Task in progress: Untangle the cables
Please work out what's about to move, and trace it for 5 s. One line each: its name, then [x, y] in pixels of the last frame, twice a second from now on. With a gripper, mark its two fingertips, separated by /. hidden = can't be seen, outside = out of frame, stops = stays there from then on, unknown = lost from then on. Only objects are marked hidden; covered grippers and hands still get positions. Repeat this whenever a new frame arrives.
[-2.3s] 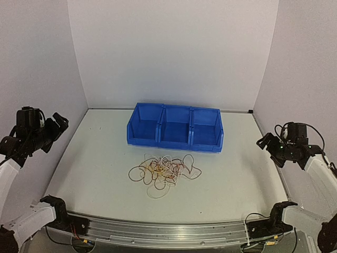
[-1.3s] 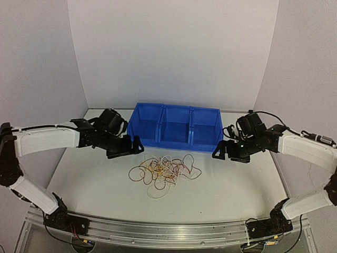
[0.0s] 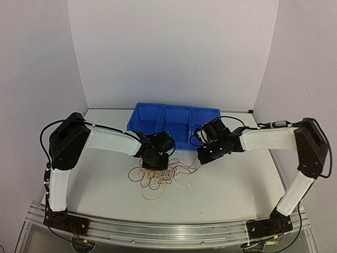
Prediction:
red cable: [177, 168] [201, 159] [211, 153] [219, 146] [222, 135] [224, 122] [233, 113] [230, 140] [211, 179] [188, 190] [181, 196]
white cable: [165, 179] [176, 170] [175, 169] [159, 175] [154, 176] [152, 176] [155, 173] [150, 177] [145, 174] [143, 166] [143, 169]
dark red cable: [150, 175] [157, 174] [158, 174] [147, 178] [140, 181] [134, 184] [133, 185] [131, 188] [127, 180] [129, 171] [127, 173]
white cable: [160, 170] [165, 165] [167, 164] [154, 168] [147, 169] [143, 170] [141, 170] [137, 174] [137, 168] [137, 160] [136, 162]
yellow cable: [155, 174] [157, 170] [156, 170] [143, 175] [136, 180] [131, 183] [134, 183] [133, 188] [128, 189] [128, 182] [128, 182]
robot's left gripper: [158, 166]/[161, 166] [158, 159]/[159, 159] [159, 160]/[159, 159] [144, 164]/[145, 164] [123, 175]/[131, 174] [122, 176]/[129, 175] [121, 176]/[127, 175] [122, 175]/[122, 175] [129, 154]/[129, 154] [132, 146]/[132, 146] [133, 147]/[133, 147]
robot's right gripper: [200, 157]/[200, 157] [251, 142]/[251, 142] [260, 134]/[260, 134] [266, 128]/[266, 128] [275, 119]/[275, 119] [286, 74]/[286, 74] [305, 55]/[305, 55] [298, 68]/[298, 68] [250, 150]/[264, 156] [210, 170]/[224, 157] [179, 182]/[190, 168]

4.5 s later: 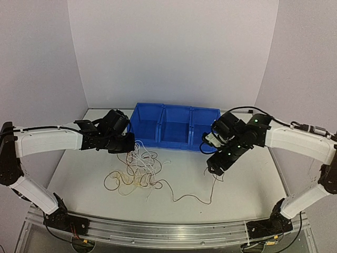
red cable: [188, 190] [181, 196] [174, 202] [175, 202] [175, 200] [178, 200] [194, 182] [225, 157] [252, 149] [259, 151] [226, 151]
white cable: [143, 166] [143, 169] [143, 172] [144, 174] [150, 182] [150, 182] [167, 170] [189, 159] [207, 157] [212, 163] [195, 168]
dark red cable: [129, 171] [127, 173] [125, 175] [125, 175] [125, 179] [126, 178] [130, 175] [132, 172] [123, 169] [109, 170] [105, 172]
white cable: [137, 160] [136, 162] [135, 164] [135, 166] [137, 173] [138, 174] [143, 170] [149, 166] [140, 164] [127, 164] [127, 166]
yellow cable: [128, 182] [128, 182] [128, 181] [128, 182] [127, 182] [129, 182] [132, 182] [132, 181] [122, 178] [112, 177] [110, 178]
robot's left gripper: [132, 146]/[132, 146] [133, 147]/[133, 147] [133, 152]/[133, 152] [132, 155]/[133, 154] [134, 168]/[150, 169] [143, 176]/[155, 177] [141, 171]/[148, 172] [136, 170]/[136, 170] [120, 167]/[120, 167] [103, 168]/[103, 168] [111, 157]/[132, 158]
robot's right gripper: [210, 170]/[224, 157] [179, 182]/[190, 168] [153, 192]/[164, 182] [160, 190]/[160, 190] [162, 188]/[162, 187] [163, 186]/[163, 186] [192, 164]/[192, 164] [243, 135]/[243, 135] [275, 130]/[275, 130] [280, 128]/[280, 128] [236, 129]/[236, 129]

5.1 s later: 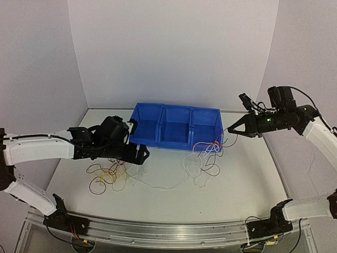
red cable: [215, 151] [212, 151] [210, 147] [209, 144] [208, 142] [207, 141] [224, 144] [255, 152] [226, 123] [210, 101] [205, 113]
white cable: [190, 170] [191, 171] [190, 169] [191, 166] [193, 166] [194, 162] [175, 155] [141, 158] [143, 160] stops
robot's left gripper: [128, 150]/[148, 154] [162, 149]/[173, 159] [176, 151]/[186, 160] [185, 145]/[195, 152] [189, 143]/[197, 148] [196, 144]/[196, 144] [155, 143]/[155, 143] [117, 142]/[117, 142] [124, 157]/[125, 156] [119, 155]/[138, 152] [107, 151]/[127, 147]
robot's right gripper: [229, 130]/[229, 130] [220, 124]/[220, 124] [219, 119]/[219, 119] [218, 115]/[218, 115] [218, 113]/[218, 113] [219, 111]/[219, 112] [250, 124]/[250, 124] [262, 131]/[262, 131] [242, 89]/[242, 89] [215, 71]/[215, 71] [209, 84]/[209, 84]

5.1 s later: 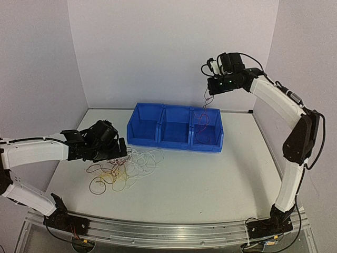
red cable: [204, 116] [205, 125] [205, 128] [205, 131] hidden [205, 131] stops
white cable: [144, 161] [144, 161] [144, 161] [144, 161] [144, 161] [143, 162] [143, 163] [162, 156] [187, 143] [196, 135] [205, 127]
dark red cable: [105, 173] [105, 173] [105, 173] [105, 173] [105, 173] [105, 173] [105, 173] [115, 173] [130, 172] [134, 171] [139, 170]
white cable: [127, 164] [127, 164] [127, 164] [127, 164] [127, 164] [127, 164] [127, 164] [131, 162] [136, 159] [138, 160] [141, 160]
yellow cable: [110, 178] [110, 178] [110, 178] [110, 178] [110, 178] [110, 178] [110, 178] [121, 177] [138, 174] [148, 174] [157, 174]
robot's left gripper: [105, 153]/[125, 148] [102, 154]/[123, 150] [101, 154]/[122, 150] [102, 156]/[122, 151] [106, 156]/[125, 151] [115, 154]/[133, 150] [116, 157]/[132, 153] [119, 156]/[121, 155] [115, 157]/[115, 157] [111, 159]/[111, 159] [119, 146]/[139, 144]
robot's right gripper: [209, 88]/[210, 88] [213, 104]/[213, 104] [204, 116]/[211, 115] [201, 111]/[216, 107] [156, 163]/[168, 153] [151, 162]/[161, 156] [155, 161]/[155, 161] [185, 141]/[185, 141] [258, 118]/[258, 118] [267, 110]/[267, 110] [234, 104]/[234, 104]

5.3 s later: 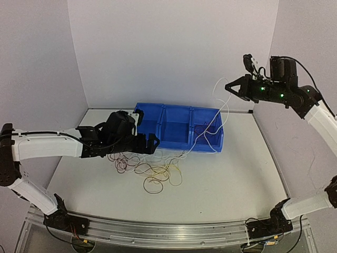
white cable: [211, 122] [205, 110] [212, 102] [250, 88] [244, 85] [222, 93] [192, 98] [183, 105] [169, 105] [173, 102] [172, 112]
dark red cable: [142, 169] [143, 169] [141, 169] [127, 169] [120, 169] [117, 170] stops
white cable: [143, 160] [145, 161] [143, 161] [137, 160] [131, 160] [126, 161] stops
yellow cable: [163, 173] [163, 174] [159, 175] [139, 178] [127, 179] [122, 179] stops
robot's left gripper: [138, 140]/[159, 143] [163, 160]/[179, 166] [170, 160]/[175, 161] [140, 171]/[141, 171] [121, 170]/[122, 170] [118, 168]/[136, 167] [114, 152]/[136, 149] [100, 154]/[122, 148] [96, 158]/[118, 151] [94, 160]/[115, 152] [94, 160]/[114, 152]
robot's right gripper: [226, 87]/[226, 87] [219, 76]/[219, 76] [220, 68]/[220, 68] [263, 47]/[263, 47] [264, 53]/[264, 53] [239, 49]/[239, 49] [200, 58]/[201, 58] [185, 61]/[185, 61] [179, 68]/[179, 68] [183, 62]/[183, 62] [180, 80]/[180, 80]

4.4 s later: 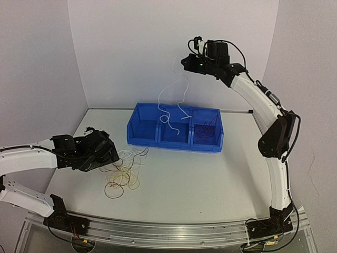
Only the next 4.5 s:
white cable: [173, 100] [172, 110] [172, 119] [177, 120] [176, 121] [173, 125] [174, 128] [174, 129] hidden [174, 129]
robot's left gripper: [94, 160]/[115, 152] [93, 160]/[114, 152] [94, 162]/[114, 154] [94, 162]/[114, 154] [94, 163]/[115, 155] [95, 164]/[116, 156] [95, 164]/[116, 156] [96, 163]/[116, 155] [103, 157]/[123, 152] [110, 143]/[126, 145]
robot's right gripper: [182, 62]/[182, 62] [181, 72]/[181, 72] [184, 96]/[184, 96] [200, 100]/[200, 100] [188, 101]/[188, 101] [178, 109]/[178, 108] [175, 117]/[181, 116] [169, 115]/[182, 111] [148, 147]/[161, 136] [128, 165]/[143, 160]

